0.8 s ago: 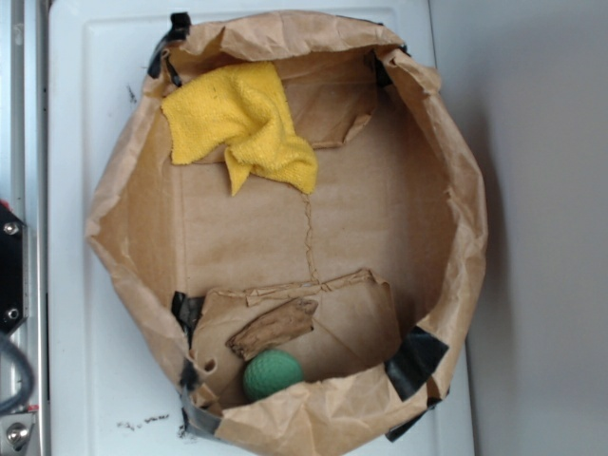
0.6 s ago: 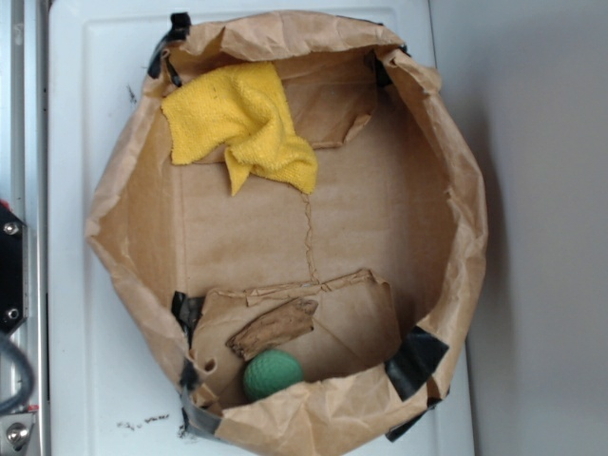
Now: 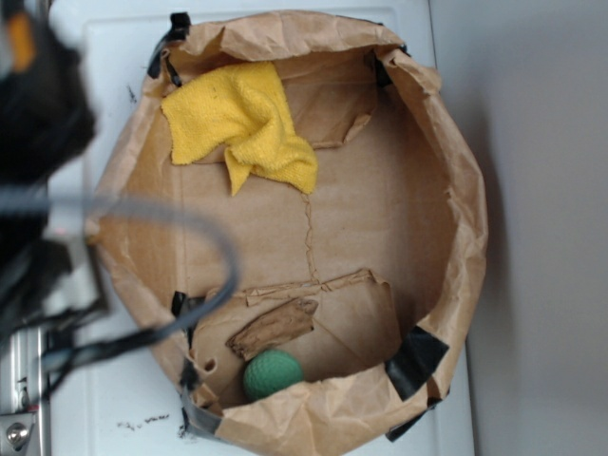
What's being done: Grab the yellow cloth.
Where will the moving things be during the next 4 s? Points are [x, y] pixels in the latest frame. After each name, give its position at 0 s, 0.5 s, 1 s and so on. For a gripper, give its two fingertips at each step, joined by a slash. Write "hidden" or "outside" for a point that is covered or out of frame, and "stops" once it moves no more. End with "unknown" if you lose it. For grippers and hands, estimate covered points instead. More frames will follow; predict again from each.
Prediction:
yellow cloth: [241, 125] [241, 125] [241, 125] [241, 125] [241, 125] [241, 127] [247, 130] [260, 136] [274, 142]
robot gripper: [19, 266]/[81, 242] [250, 139]/[306, 111] [275, 165]/[326, 132] [264, 192]/[308, 155] [250, 181]/[294, 143] [262, 155]/[286, 133] [273, 141]/[286, 128] [283, 146]/[295, 134] [294, 151]/[304, 139]

